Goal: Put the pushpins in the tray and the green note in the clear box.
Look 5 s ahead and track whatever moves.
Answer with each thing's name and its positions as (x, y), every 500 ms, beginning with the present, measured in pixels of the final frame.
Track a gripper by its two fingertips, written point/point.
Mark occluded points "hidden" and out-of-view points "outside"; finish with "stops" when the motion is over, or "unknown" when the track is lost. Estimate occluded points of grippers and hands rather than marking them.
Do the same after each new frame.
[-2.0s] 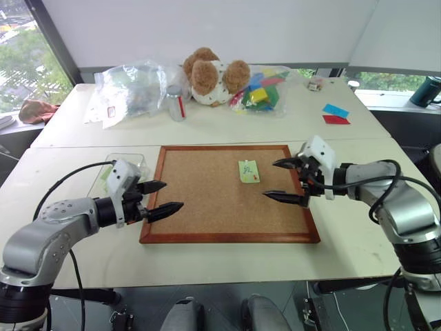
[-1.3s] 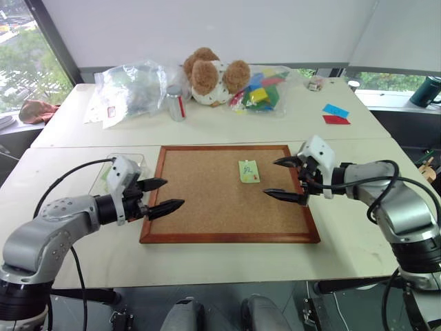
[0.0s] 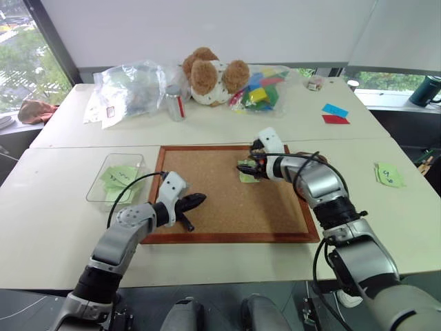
green pushpin: (246, 162) (245, 162) (245, 160) (262, 137) (307, 154) hidden hidden hidden hidden hidden hidden
red pushpin: hidden hidden (255, 177) (255, 177) (255, 177) (255, 177) (255, 177) (255, 177) (255, 177) (255, 172) (275, 153)
right gripper: (249, 156)/(236, 167) (246, 158)/(239, 164) (245, 158)/(243, 160) (261, 135)/(259, 137) (307, 152)/(305, 154) (306, 156)/(295, 162) (289, 151)/(271, 165) (269, 162)/(254, 176) (256, 172)/(247, 181) (254, 170)/(253, 172) (274, 151)/(273, 153)

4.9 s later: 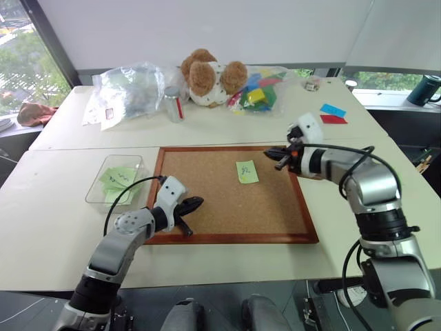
green paper note: (247, 172) (247, 172) (247, 172) (247, 172) (247, 172) (247, 172) (247, 172) (247, 168) (249, 155) (240, 163) (232, 163)
red pushpin: (265, 153) (314, 152) (315, 160) hidden hidden (313, 163) (313, 163) (313, 163) hidden hidden hidden
left gripper: (203, 199)/(204, 200) (203, 199)/(204, 200) (203, 199)/(204, 200) (203, 199)/(204, 200) (203, 199)/(203, 201) (203, 199)/(204, 201) (203, 199)/(203, 201) (203, 199)/(203, 201) (203, 197)/(204, 199) (219, 150)/(220, 153) (226, 155)/(227, 157)
right gripper: (265, 151)/(263, 153) (314, 149)/(311, 151) (315, 158)/(313, 160) (304, 150)/(297, 157) (291, 139)/(277, 150) (257, 162)/(245, 174) (246, 172)/(236, 181) (242, 172)/(240, 175) (244, 161)/(243, 163) (237, 171)/(236, 173) (230, 172)/(229, 174)

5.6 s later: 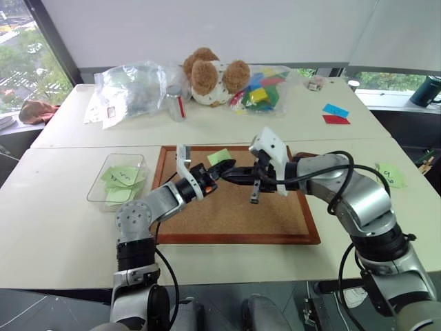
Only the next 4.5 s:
green paper note: (223, 163) (223, 168) (225, 174) (215, 166) (211, 165) (202, 159) (189, 150) (176, 141) (83, 157) (112, 170)
left gripper: (234, 160)/(236, 162) (231, 161)/(232, 163) (227, 162)/(228, 164) (219, 154)/(220, 156) (214, 152)/(216, 153) (204, 145)/(206, 147) (190, 135)/(192, 137) (176, 126)/(178, 128) (86, 142)/(88, 143) (122, 163)/(124, 165)
right gripper: (222, 174)/(220, 176) (225, 168)/(224, 170) (229, 161)/(227, 163) (280, 144)/(279, 146) (307, 154)/(305, 157) (301, 156)/(296, 167) (282, 150)/(275, 169) (263, 143)/(254, 171) (239, 159)/(235, 190) (239, 163)/(236, 194)

